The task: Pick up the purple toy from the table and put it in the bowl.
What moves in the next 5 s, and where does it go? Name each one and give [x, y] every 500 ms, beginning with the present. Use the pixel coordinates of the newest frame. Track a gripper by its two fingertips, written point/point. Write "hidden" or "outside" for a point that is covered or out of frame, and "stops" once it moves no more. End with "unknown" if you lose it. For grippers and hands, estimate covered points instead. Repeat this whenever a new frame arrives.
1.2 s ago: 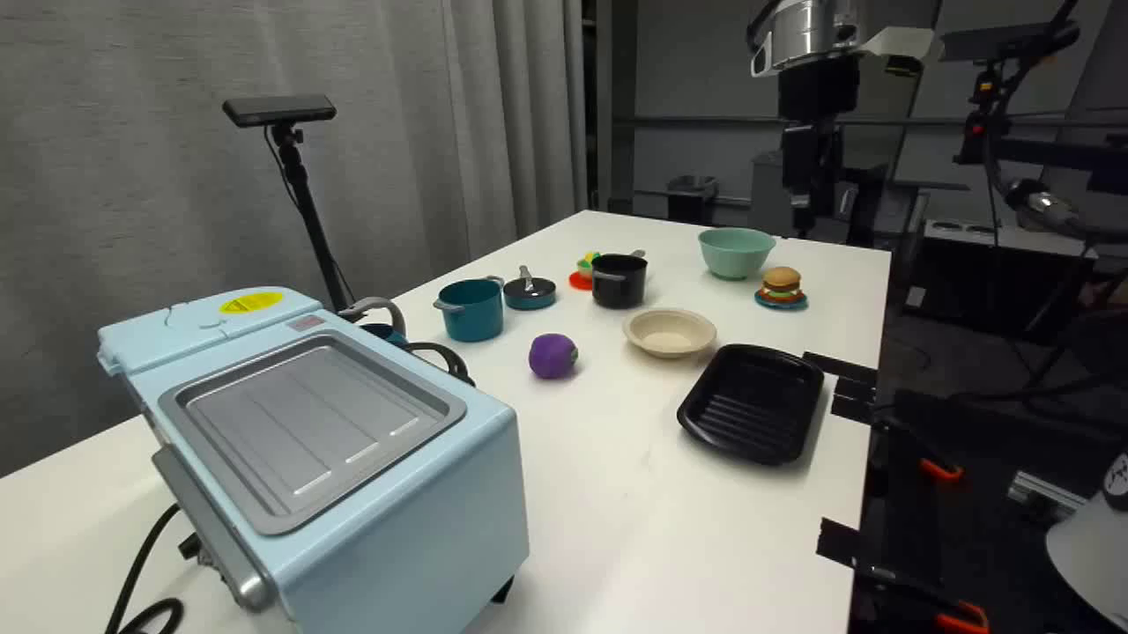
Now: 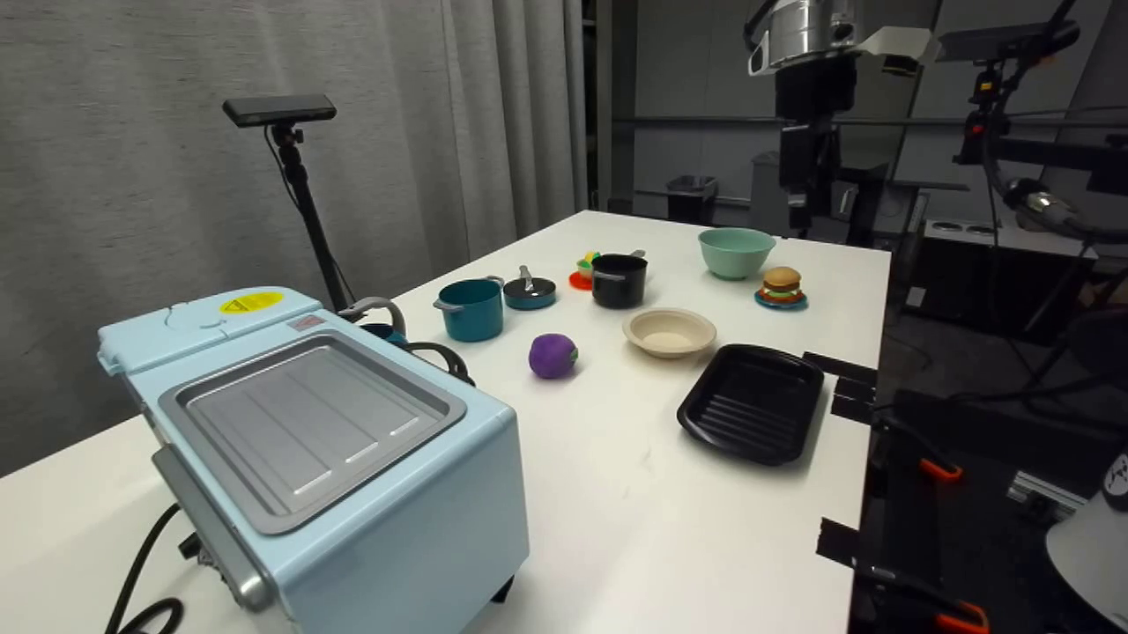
purple plush toy: [553, 356] [553, 356] [553, 356] [553, 356] [553, 356] [554, 356] [558, 349] [569, 281] [611, 208] [625, 237] [639, 276]
gripper: [820, 214]/[801, 227] [747, 190]/[722, 204] [637, 206]/[607, 223] [572, 260]/[538, 281] [560, 306]/[526, 330] [562, 335]/[529, 361] [562, 345]/[542, 361] [562, 279]/[551, 285] [610, 208]/[599, 212] [619, 234]/[609, 237] [639, 278]/[630, 283]

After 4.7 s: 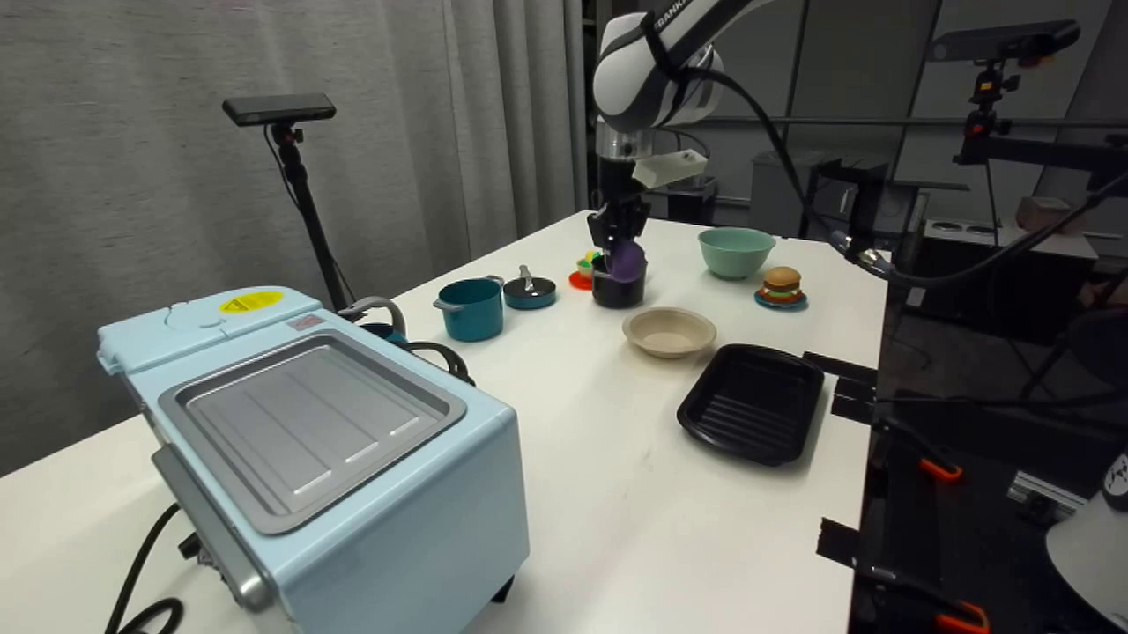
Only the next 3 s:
purple plush toy: [626, 261] [649, 288] [654, 310] [655, 315] [654, 328] stops
gripper: [623, 260]/[613, 264] [648, 289]/[640, 295] [651, 309]/[644, 316] [657, 300]/[637, 318] [658, 266]/[632, 288] [658, 253]/[632, 273] [658, 253]/[632, 273]

